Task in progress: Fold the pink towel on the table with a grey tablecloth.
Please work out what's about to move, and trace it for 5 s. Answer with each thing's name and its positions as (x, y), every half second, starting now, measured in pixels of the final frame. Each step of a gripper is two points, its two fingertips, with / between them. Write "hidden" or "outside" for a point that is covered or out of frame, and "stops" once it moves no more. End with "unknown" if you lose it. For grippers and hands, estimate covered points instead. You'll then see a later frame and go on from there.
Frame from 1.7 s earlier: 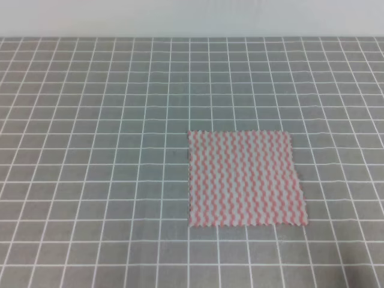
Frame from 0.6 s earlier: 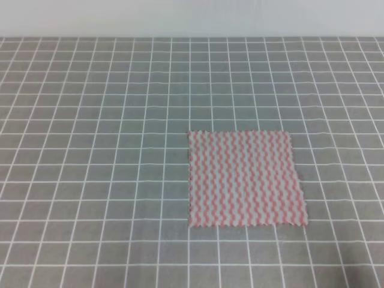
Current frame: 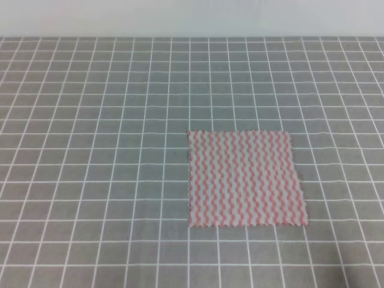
left gripper: outside outside outside outside outside outside (96, 184)/(98, 169) (146, 182)/(148, 172) (183, 179)/(186, 172) (185, 179)/(188, 172) (182, 182)/(185, 175)
right gripper: outside outside outside outside outside outside (344, 192)/(343, 181) (330, 201)/(319, 187) (308, 213)/(294, 194) (300, 213)/(287, 193) (300, 207)/(285, 187)

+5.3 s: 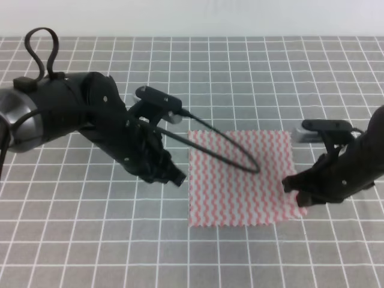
pink zigzag towel: (244, 178) (239, 173) (237, 169) (236, 167) (236, 166) (236, 165) (238, 161) (240, 158) (241, 158) (242, 156) (242, 155)
left gripper: (181, 183)/(184, 176) (192, 210)/(198, 196) (196, 225)/(208, 207) (201, 233)/(216, 213) (208, 234)/(222, 213) (214, 229)/(219, 205) (216, 209)/(217, 190) (219, 194)/(215, 178) (220, 195)/(217, 178) (219, 180)/(216, 163) (219, 180)/(217, 162)
right gripper: (299, 203)/(284, 183) (292, 177)/(279, 160) (289, 164)/(277, 149) (288, 157)/(276, 143) (288, 154)/(276, 140) (290, 154)/(277, 141) (290, 154)/(278, 141) (290, 156)/(277, 144) (288, 163)/(275, 150) (287, 158)/(273, 147) (286, 153)/(272, 143)

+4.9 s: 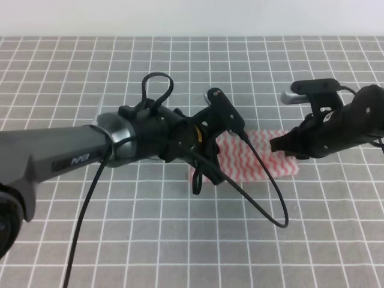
left gripper: (219, 181)/(217, 163) (218, 176)/(217, 159) (217, 171)/(215, 153) (214, 168)/(213, 150) (215, 170)/(214, 152) (216, 170)/(214, 151) (217, 167)/(214, 138) (199, 154)/(198, 129) (197, 139)/(194, 114) (217, 146)/(209, 122) (227, 175)/(219, 155)
right gripper: (286, 154)/(272, 143) (285, 150)/(271, 139) (284, 145)/(271, 135) (283, 145)/(271, 136) (283, 143)/(271, 134) (283, 142)/(271, 133) (290, 146)/(270, 133) (293, 143)/(271, 131) (291, 148)/(271, 137) (287, 161)/(270, 150) (286, 163)/(270, 152)

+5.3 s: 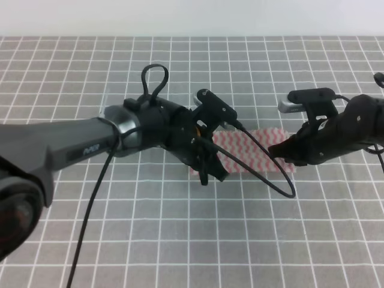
pink zigzag towel: (241, 151) (241, 151) (241, 151) (241, 151) (241, 151) (240, 151) (234, 151) (226, 151) (218, 151) (214, 152) (213, 152)
left gripper: (224, 178)/(217, 159) (229, 160)/(220, 137) (227, 173)/(220, 154) (225, 172)/(217, 153) (224, 172)/(217, 153) (224, 171)/(217, 153) (213, 155)/(208, 138) (194, 127)/(193, 115) (175, 100)/(179, 92) stops
right gripper: (286, 162)/(270, 151) (281, 150)/(270, 138) (287, 152)/(277, 137) (284, 160)/(273, 144) (285, 161)/(272, 144) (284, 150)/(270, 135) (269, 140)/(260, 124) (247, 136)/(243, 119) (225, 132)/(227, 113) (196, 144)/(197, 125) (188, 145)/(192, 126)

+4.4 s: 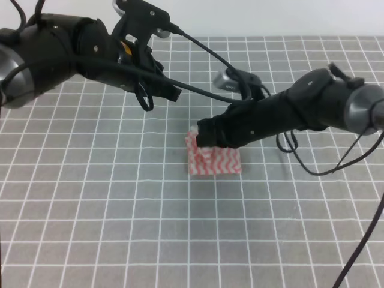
left gripper: (175, 100)/(179, 92) (175, 100)/(179, 92) (175, 100)/(179, 93) (174, 103)/(178, 95) (173, 103)/(178, 95) (174, 103)/(178, 95) (171, 99)/(176, 91) (158, 80)/(163, 69) (73, 139)/(75, 82) (2, 266)/(16, 185) (0, 265)/(7, 240)
right gripper: (198, 143)/(199, 124) (189, 145)/(193, 126) (186, 153)/(190, 134) (191, 172)/(191, 151) (228, 142)/(226, 125) (227, 146)/(223, 129) (216, 155)/(210, 138) (233, 77)/(230, 66) (316, 56)/(314, 27) (382, 109)/(367, 65) outside

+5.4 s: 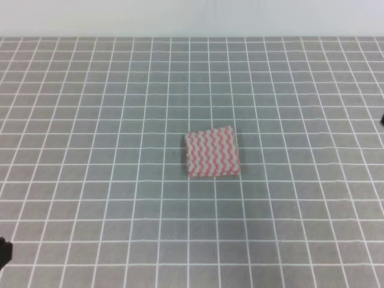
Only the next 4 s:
right gripper: (383, 162)/(382, 121) (383, 184)/(377, 122) outside outside outside outside outside outside outside

